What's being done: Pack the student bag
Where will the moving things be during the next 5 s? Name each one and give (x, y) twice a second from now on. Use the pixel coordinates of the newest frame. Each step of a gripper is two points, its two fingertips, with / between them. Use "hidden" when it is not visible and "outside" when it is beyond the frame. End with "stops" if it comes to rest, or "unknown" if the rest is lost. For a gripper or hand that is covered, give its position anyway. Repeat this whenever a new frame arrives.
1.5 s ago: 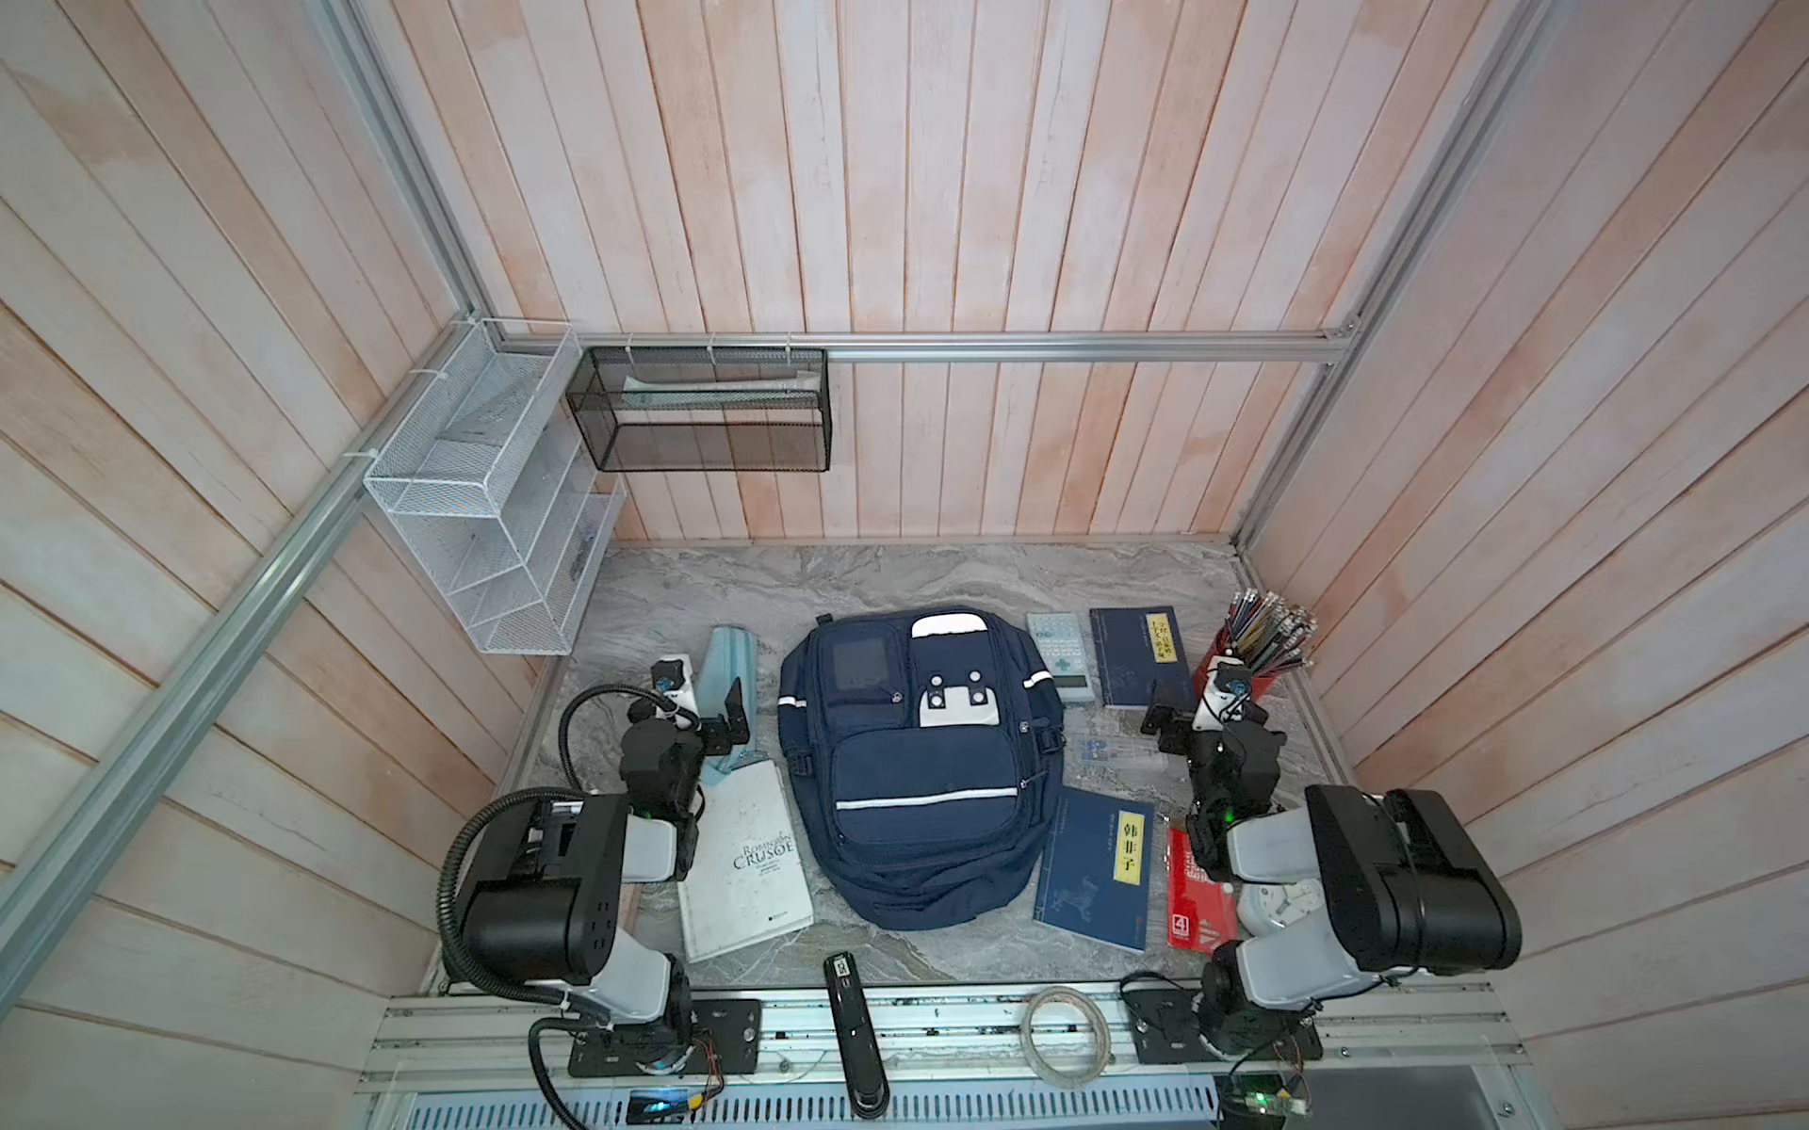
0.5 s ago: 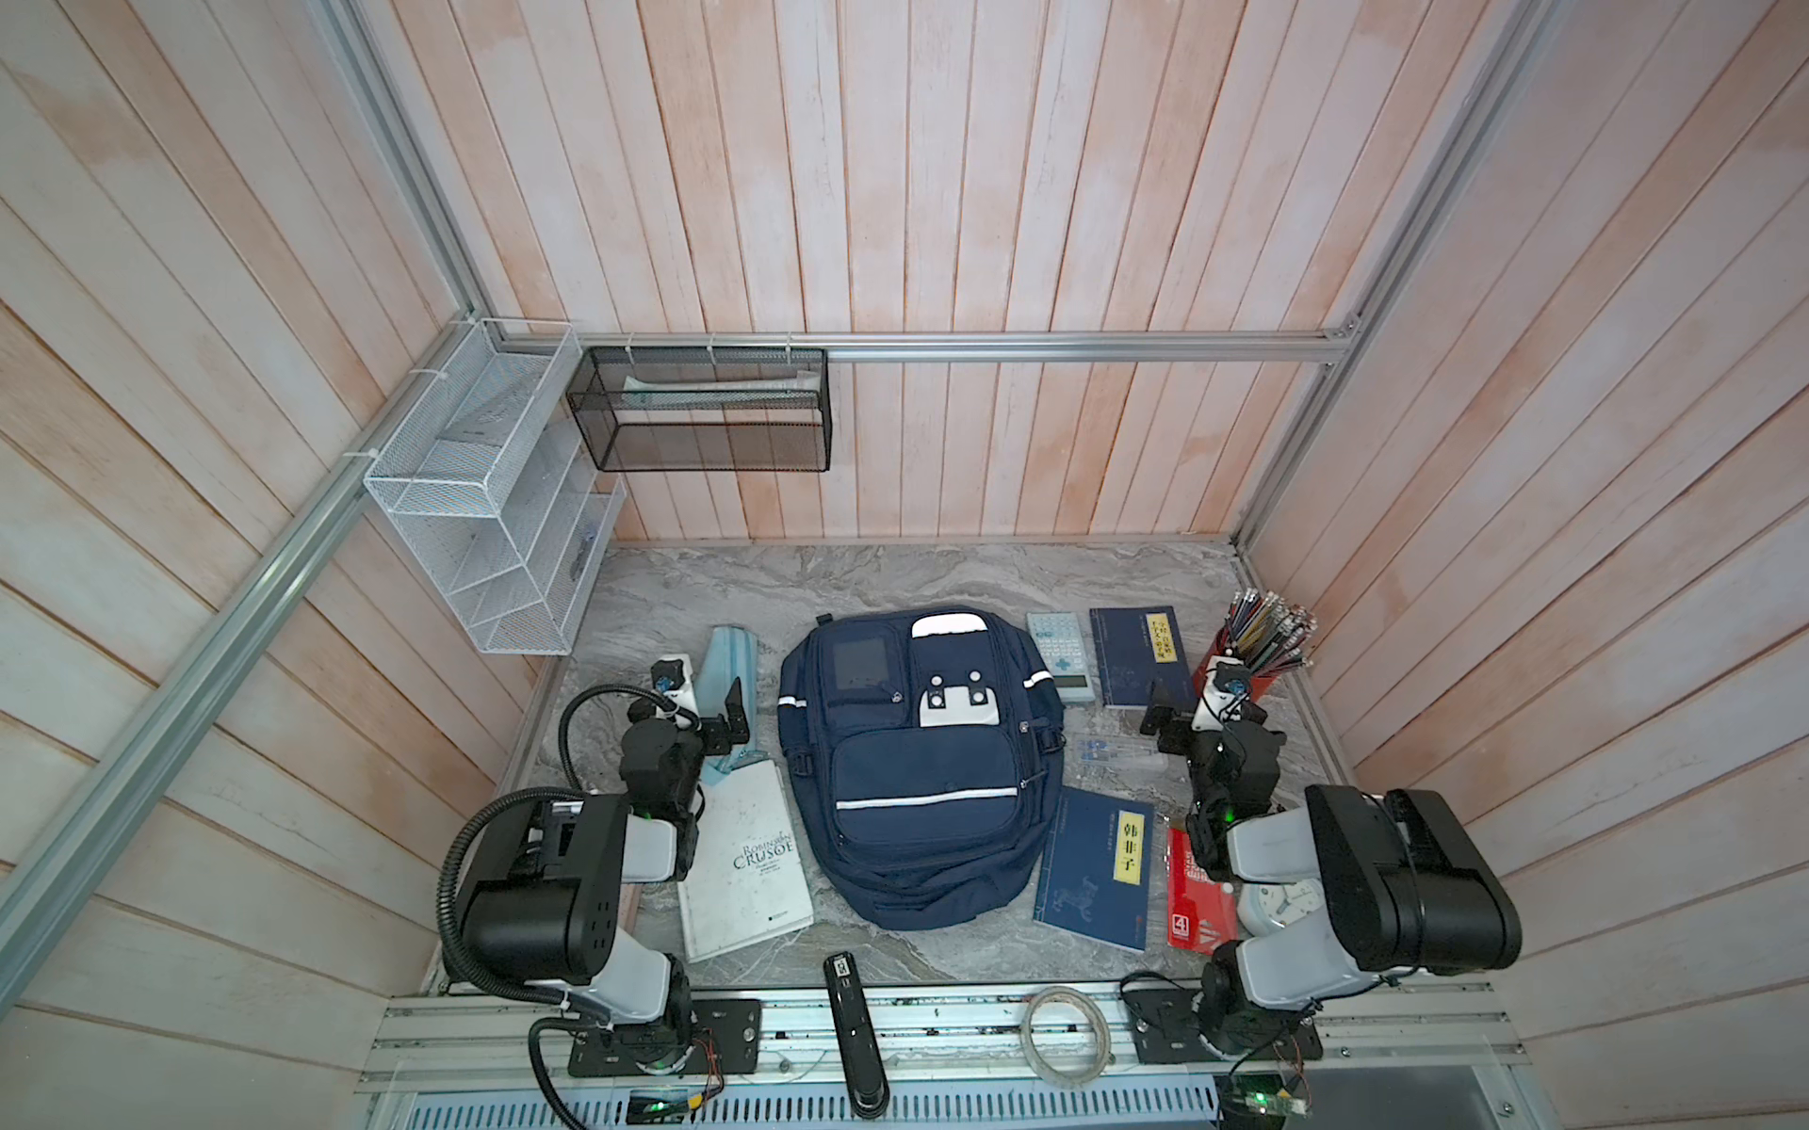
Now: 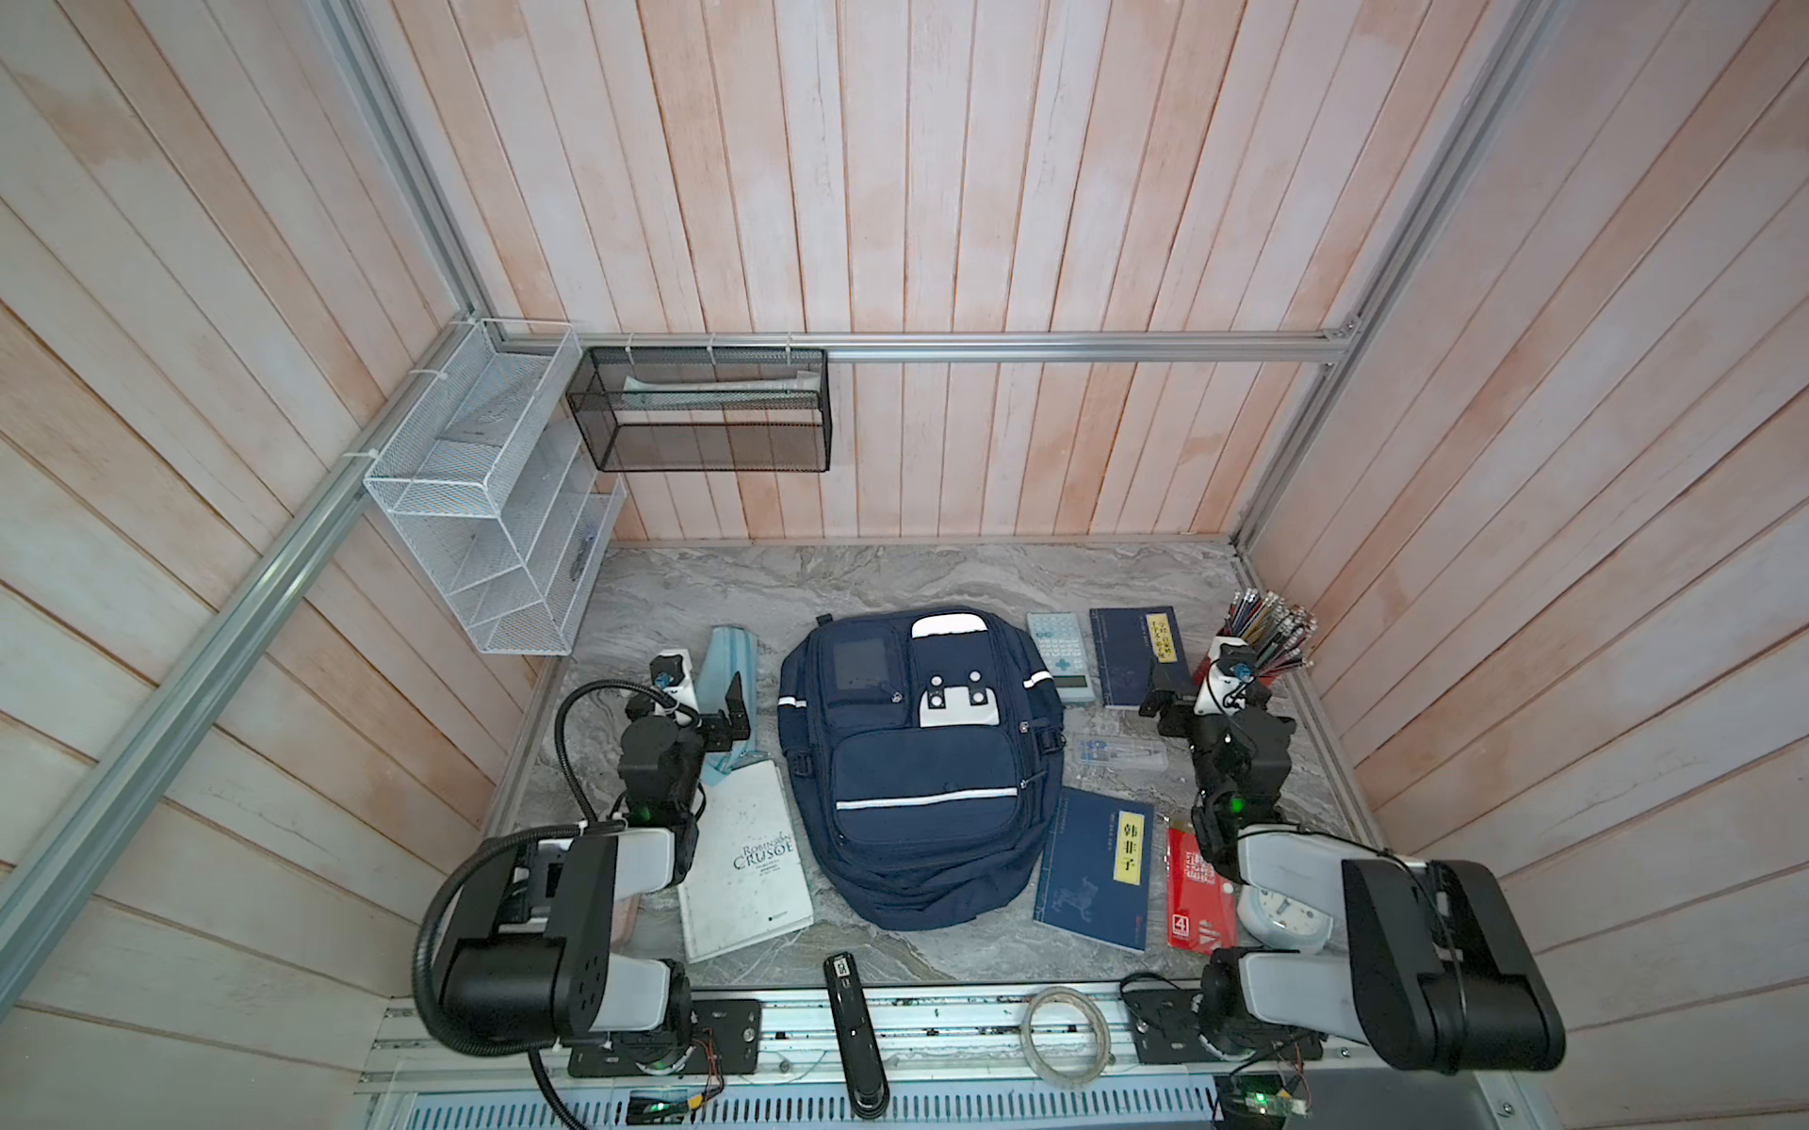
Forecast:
navy blue backpack: (922, 763) (923, 762) (924, 760) (917, 738) (906, 701) (897, 680) (890, 670) (892, 665) (889, 664) stops
light blue pencil case: (726, 701) (726, 701) (726, 701) (726, 701) (726, 701) (720, 701) (709, 701) (705, 701) (700, 699) stops
robot's left gripper: (668, 678)/(736, 676) (710, 655)/(761, 638) (825, 742)/(864, 730) (833, 692)/(849, 687) (842, 639)/(856, 635) (859, 593)/(875, 589) (842, 575)/(898, 560) (870, 722)/(911, 712) (867, 784)/(900, 774) (885, 792)/(906, 790) (887, 744)/(910, 743)
robot's right gripper: (1156, 659)/(1227, 665) (1110, 599)/(1163, 609) (1018, 643)/(1051, 647) (1019, 664)/(1023, 664) (1018, 670)/(1027, 671) (1000, 694)/(1014, 694) (1007, 672)/(1034, 660) (993, 732)/(1002, 692) (988, 741)/(989, 730) (966, 708)/(966, 706) (956, 726)/(956, 725)

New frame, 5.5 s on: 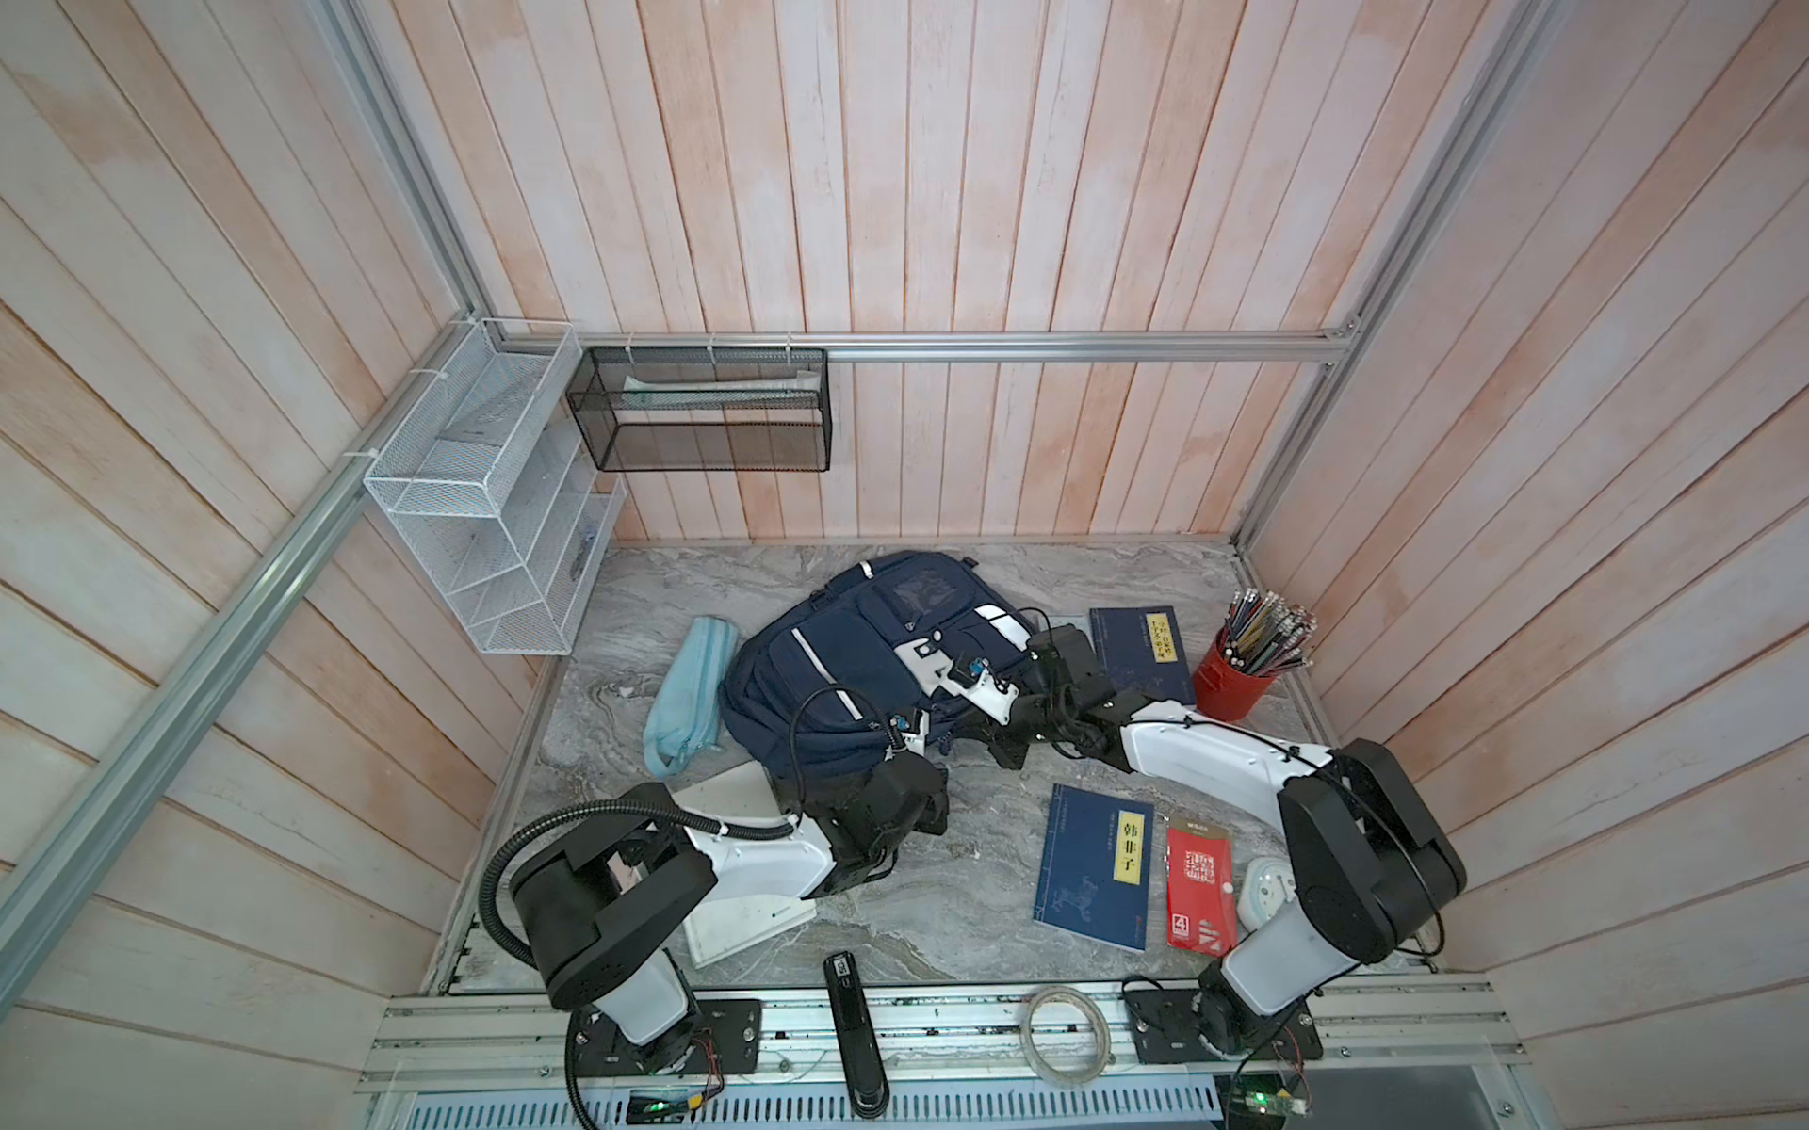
robot's left gripper: (925, 772)/(946, 775) (925, 751)/(946, 755) (927, 763)/(927, 763) (908, 773)/(908, 773) (922, 758)/(941, 760) (930, 747)/(931, 747) (900, 761)/(901, 761) (863, 772)/(865, 772) (870, 785)/(871, 785) (883, 790)/(884, 790) (825, 768)/(826, 768)
robot's right gripper: (953, 728)/(954, 727) (950, 732)/(951, 731) (947, 731)/(947, 730) (950, 733)/(951, 732) (950, 733)/(950, 732) (947, 734)/(947, 732) (948, 734)/(948, 733) (949, 733)/(950, 732) (949, 746)/(965, 709) (900, 769)/(901, 768) (930, 777)/(930, 776)

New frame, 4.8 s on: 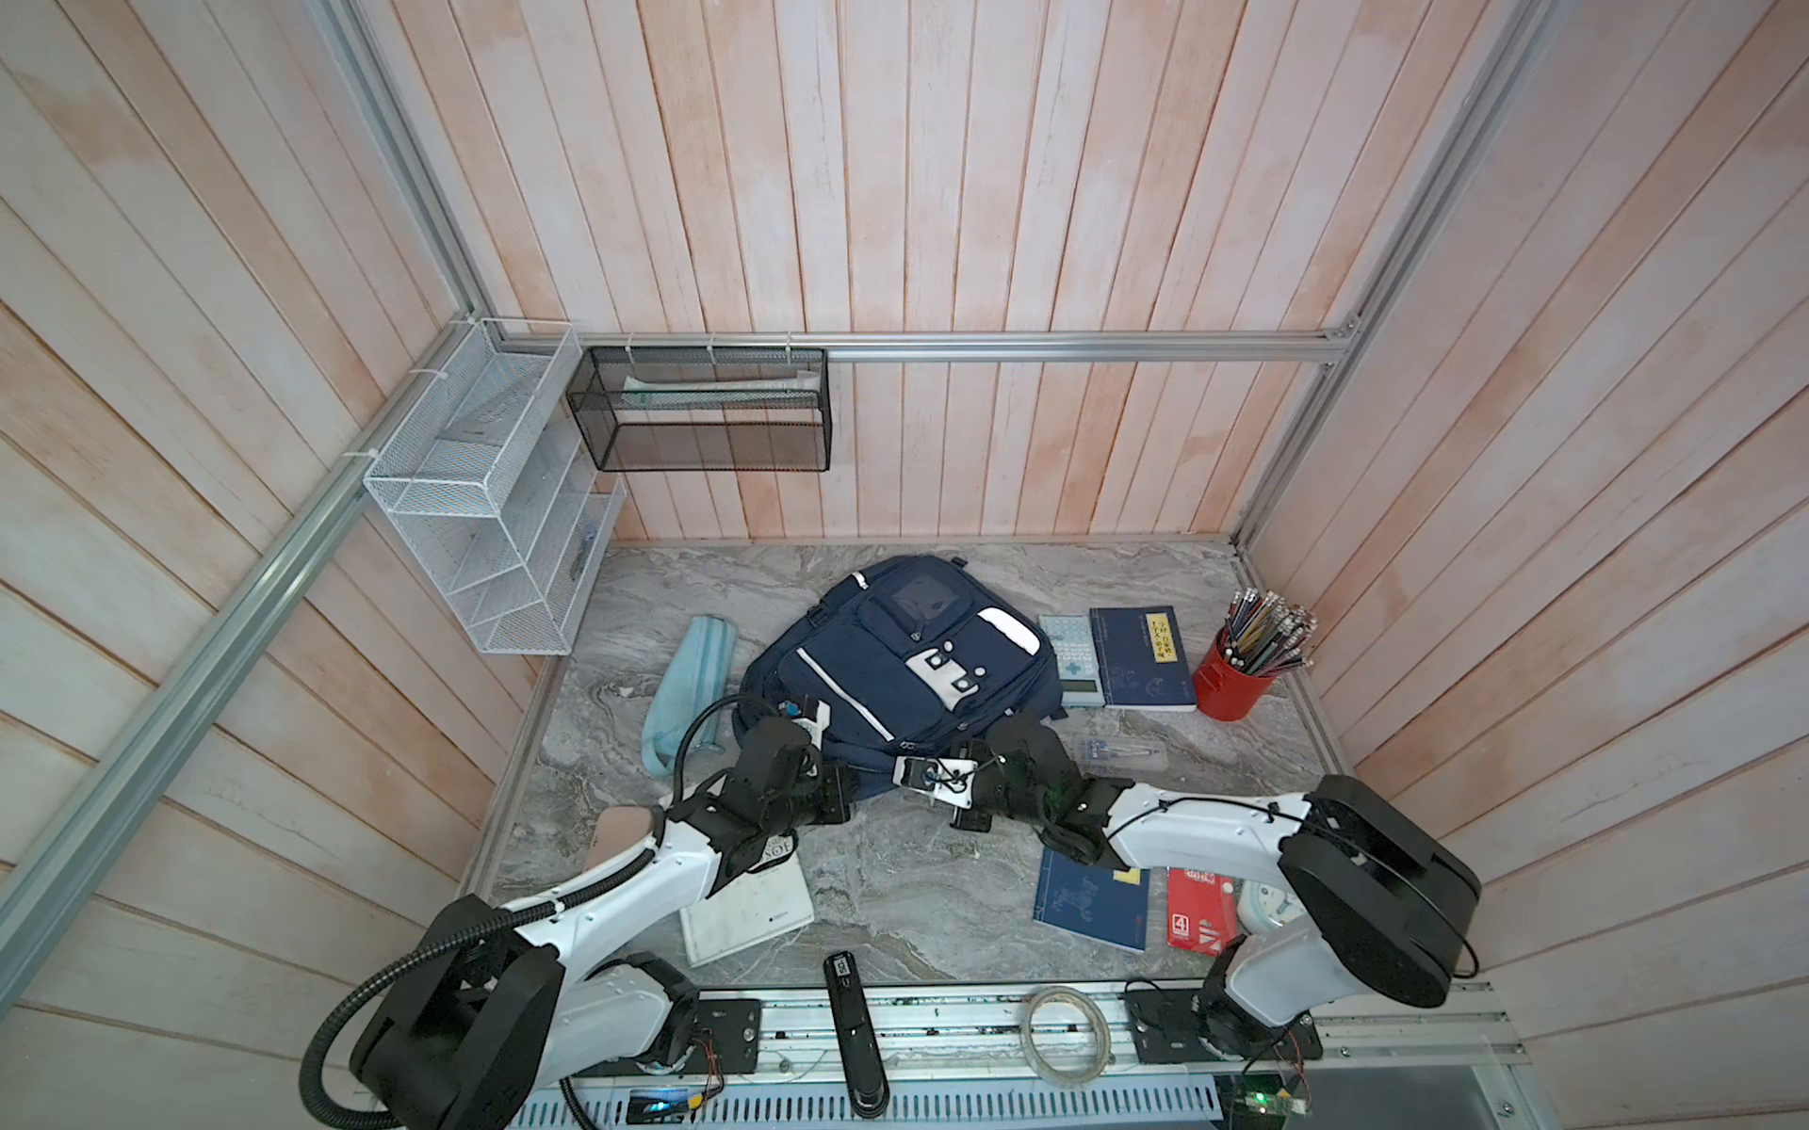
navy blue backpack: (899, 675) (910, 675) (893, 701) (899, 699) (917, 691) (933, 700) (939, 710) stops
light grey calculator: (1071, 658) (1074, 658) (1060, 650) (1060, 646) (1067, 641) (1071, 637) (1071, 634) (1069, 629) (1065, 624) stops
robot's left gripper: (854, 779)/(855, 779) (813, 749)/(814, 748) (880, 810)/(881, 810) (900, 810)/(901, 810) (834, 758)/(835, 757) (871, 784)/(872, 784) (914, 816)/(914, 816) (878, 785)/(879, 784) (848, 785)/(848, 785) (890, 829)/(891, 829) (906, 822)/(907, 822)
robot's right gripper: (917, 774)/(917, 773) (944, 748)/(945, 747) (943, 768)/(954, 730) (909, 794)/(909, 791) (936, 780)/(936, 779) (964, 779)/(977, 752) (929, 808)/(940, 771) (911, 795)/(911, 794) (917, 791)/(917, 789) (939, 785)/(947, 763) (913, 820)/(923, 773)

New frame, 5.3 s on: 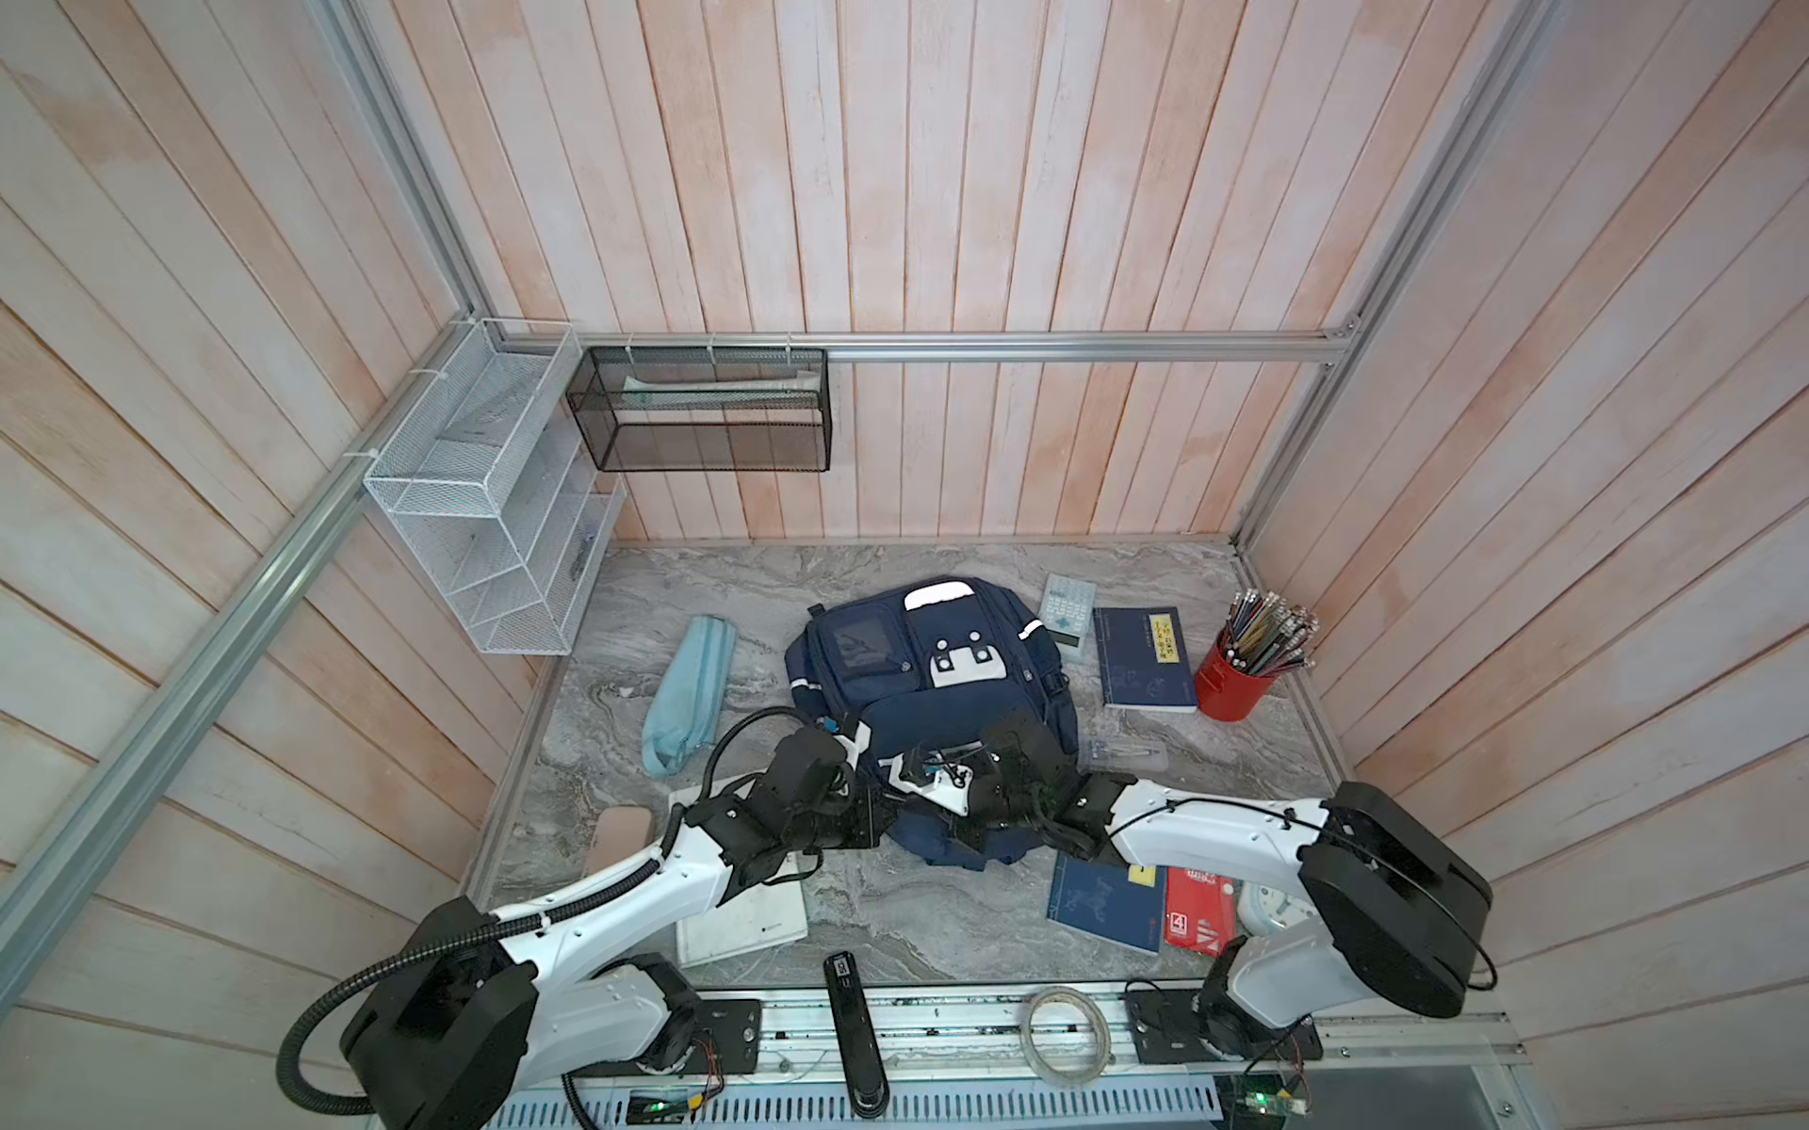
robot's left gripper: (894, 812)/(895, 812) (837, 789)/(838, 789) (799, 743)/(805, 742) (785, 720)/(798, 717) (742, 694)/(786, 677) (710, 801)/(767, 763) (668, 861)/(724, 809) (662, 866)/(714, 816) (686, 861)/(730, 817) (692, 846)/(726, 813) (698, 845)/(725, 818)
robot's right gripper: (905, 806)/(905, 805) (891, 817)/(891, 816) (893, 827)/(893, 825) (890, 799)/(891, 797) (858, 778)/(862, 769) (829, 773)/(870, 722) (770, 822)/(812, 779) (755, 836)/(786, 808) (767, 814)/(787, 805) (779, 799)/(787, 796) (780, 788)/(782, 787)

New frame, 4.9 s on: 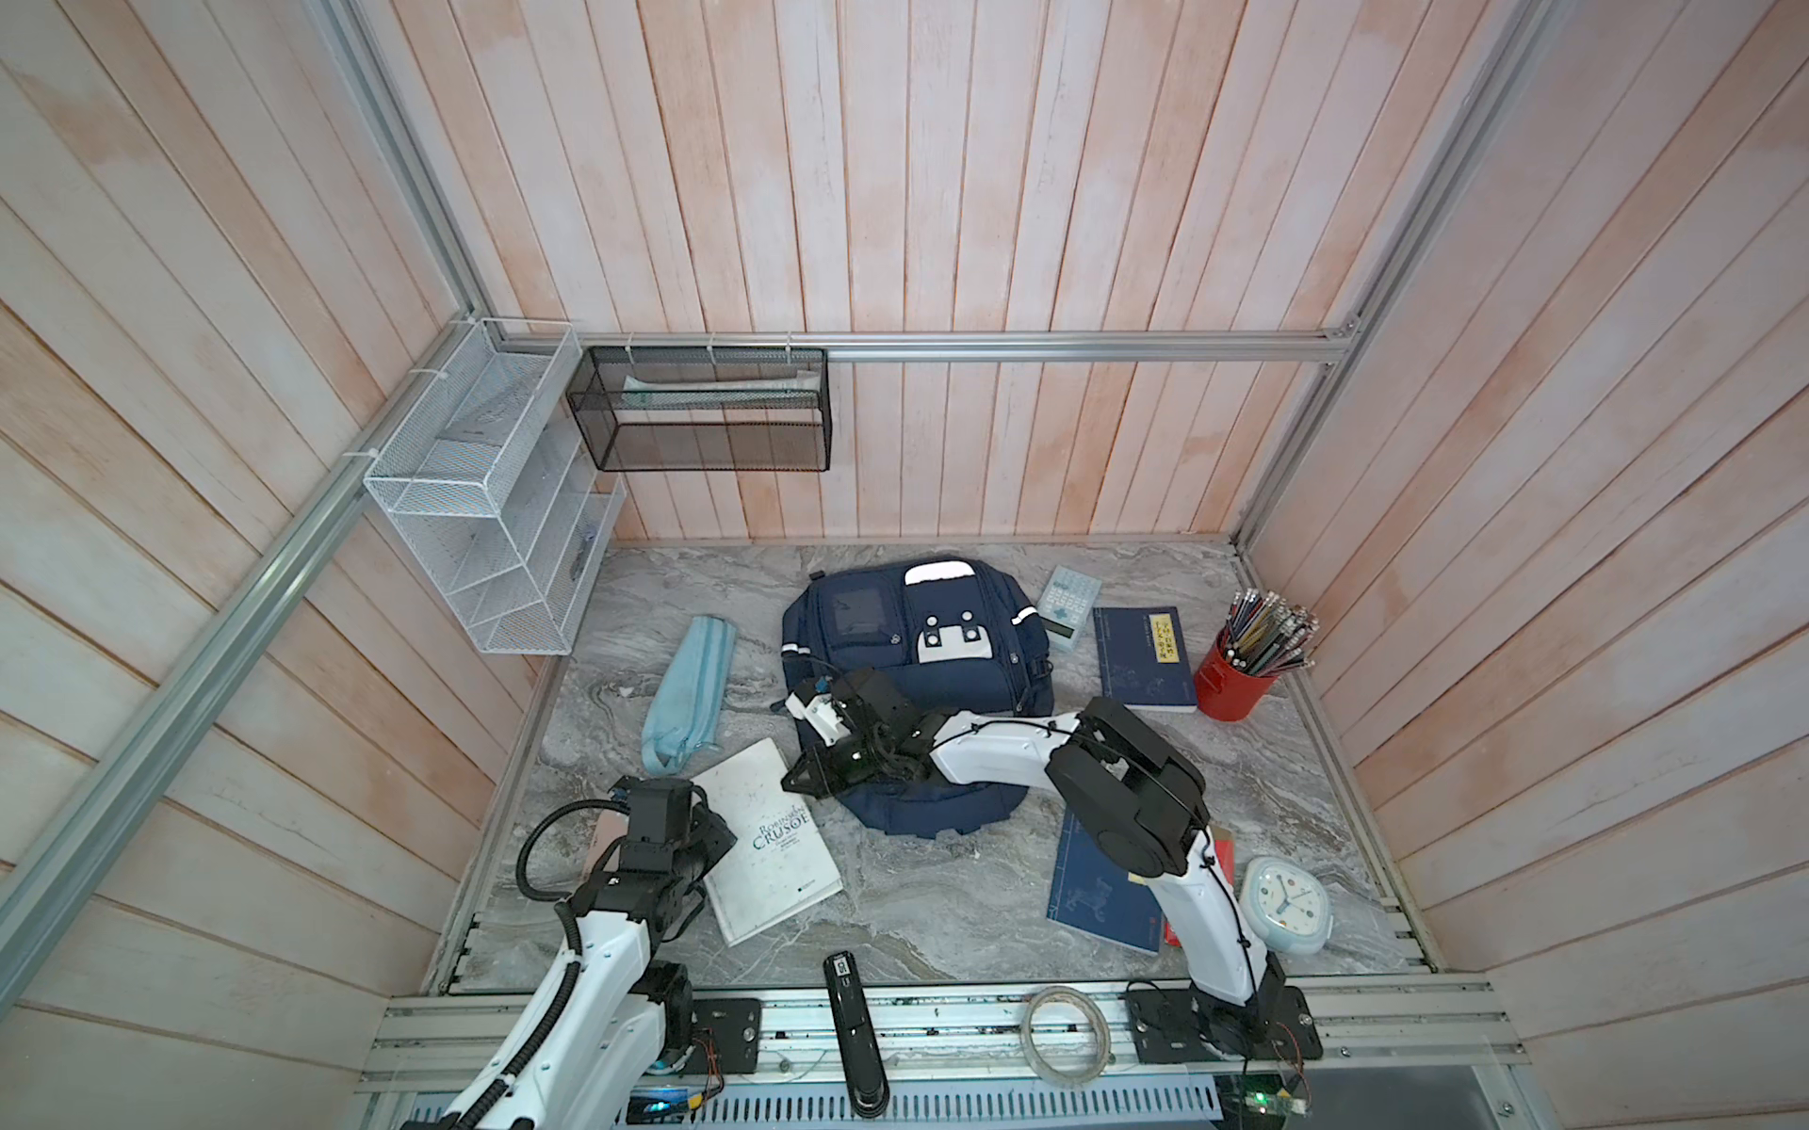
white book: (758, 839) (764, 827) (772, 805) (780, 797) (780, 797) (814, 759) (920, 710) (1061, 665) (1095, 689) (1104, 708) (1060, 740)
robot's left gripper: (698, 849)/(725, 822) (702, 839)/(729, 813) (705, 795)/(749, 758) (752, 784)/(783, 761) (762, 778)/(768, 774) (785, 726)/(789, 723) (816, 721)/(842, 711) (886, 691)/(930, 698) (930, 721)/(976, 755) (957, 734)/(961, 737) (964, 668)/(964, 668)
robot's right gripper: (779, 790)/(783, 789) (774, 786)/(775, 786) (777, 758)/(778, 758) (799, 751)/(800, 751) (794, 767)/(816, 763) (825, 742)/(836, 728) (896, 740)/(896, 738) (1105, 658)/(1111, 659) (1130, 687)/(1136, 690) (1122, 697)/(1127, 700) (1096, 739)/(1099, 743)

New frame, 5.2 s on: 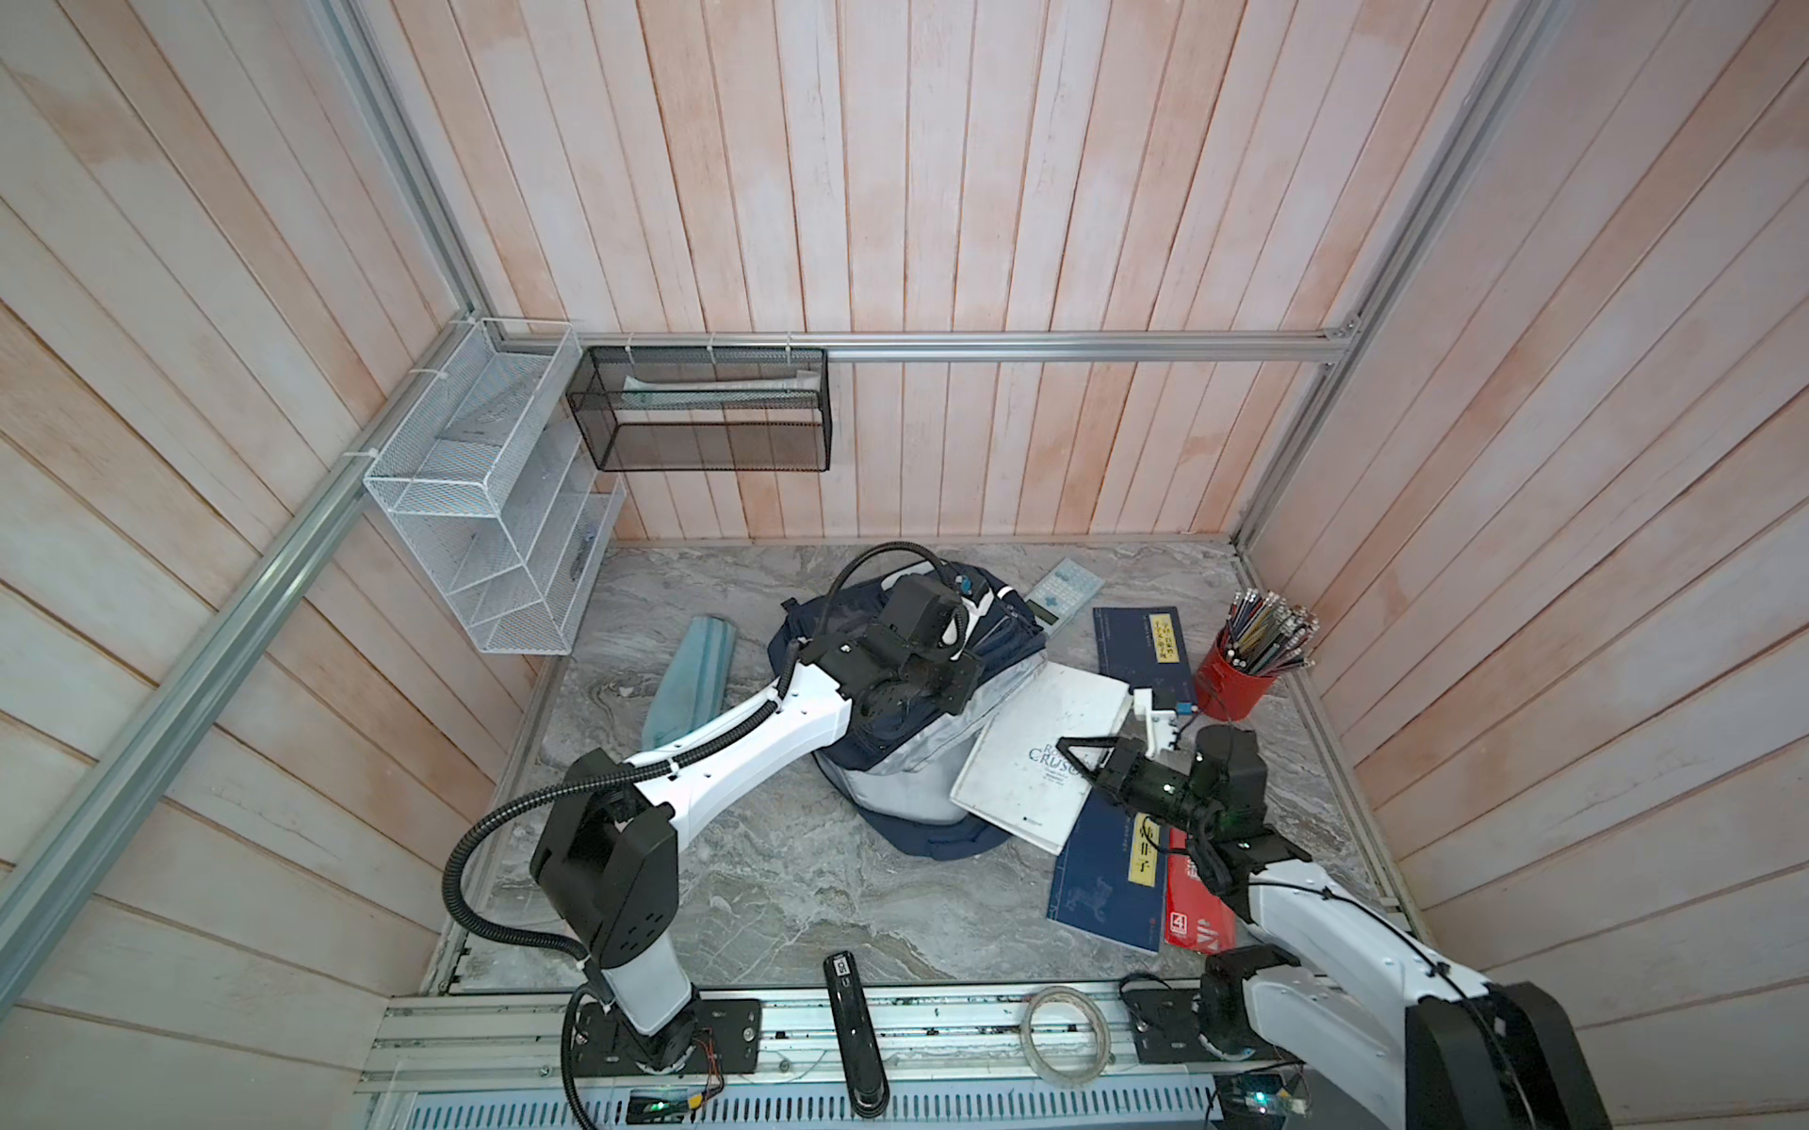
white book: (1040, 754) (959, 735) (922, 732) hidden hidden hidden hidden hidden hidden hidden hidden
blue book with yellow label: (1108, 867) (1108, 867) (1108, 867) (1108, 867) (1108, 867) (1108, 867) (1106, 866) (1098, 860) (1089, 845) (1080, 802) (1071, 754)
robot's left gripper: (971, 667)/(972, 668) (970, 651)/(971, 651) (950, 664)/(950, 664) (936, 695)/(937, 695) (928, 718)/(979, 734) (1037, 801)/(1087, 818) (1043, 835)/(1084, 844) (1044, 841)/(1082, 846) (1040, 833)/(1078, 836) (1049, 781)/(1088, 794) (990, 751)/(1028, 770)
robot's right gripper: (1061, 743)/(1063, 748) (984, 679)/(988, 684) (932, 655)/(945, 677) (956, 717)/(985, 727) (1044, 756)/(1100, 774) (1097, 795)/(1150, 829) (1111, 811)/(1171, 850) (1097, 815)/(1143, 848) (1129, 825)/(1131, 826) (1137, 755)/(1138, 755) (1096, 731)/(1096, 731)

